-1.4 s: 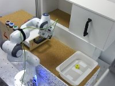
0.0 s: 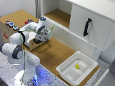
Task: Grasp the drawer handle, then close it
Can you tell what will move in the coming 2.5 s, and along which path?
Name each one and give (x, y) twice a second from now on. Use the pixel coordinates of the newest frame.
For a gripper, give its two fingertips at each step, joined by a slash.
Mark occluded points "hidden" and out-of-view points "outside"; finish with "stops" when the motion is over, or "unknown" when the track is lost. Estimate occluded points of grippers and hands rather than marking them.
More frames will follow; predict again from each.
wooden drawer with black handle: (35, 38) (35, 38) (35, 38) (33, 36) (31, 35) (29, 34)
gripper: (47, 39)/(41, 37) (45, 39)/(42, 37) (43, 38)/(42, 38) (41, 37)/(40, 36) (38, 35)/(37, 34) (35, 33)/(34, 32)

